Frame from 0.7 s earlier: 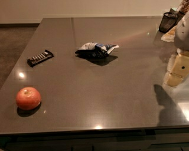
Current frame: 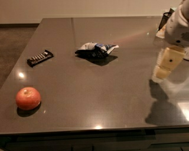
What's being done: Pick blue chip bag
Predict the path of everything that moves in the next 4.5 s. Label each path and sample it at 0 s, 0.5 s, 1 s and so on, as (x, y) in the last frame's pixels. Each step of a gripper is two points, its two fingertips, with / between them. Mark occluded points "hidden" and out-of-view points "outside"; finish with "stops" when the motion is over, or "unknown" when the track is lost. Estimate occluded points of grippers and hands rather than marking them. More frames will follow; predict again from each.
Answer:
blue chip bag: (96, 50) (96, 50) (96, 50) (96, 50) (96, 50) (96, 50) (96, 50) (94, 51) (92, 47) (89, 39)
robot gripper: (157, 81)/(155, 72) (134, 69)/(134, 62) (119, 64)/(120, 57) (109, 63)/(110, 56) (103, 63)/(105, 55) (101, 60)/(102, 54) (98, 57)/(100, 52) (98, 55)/(99, 51) (97, 48)/(98, 45) (97, 38)/(98, 36)

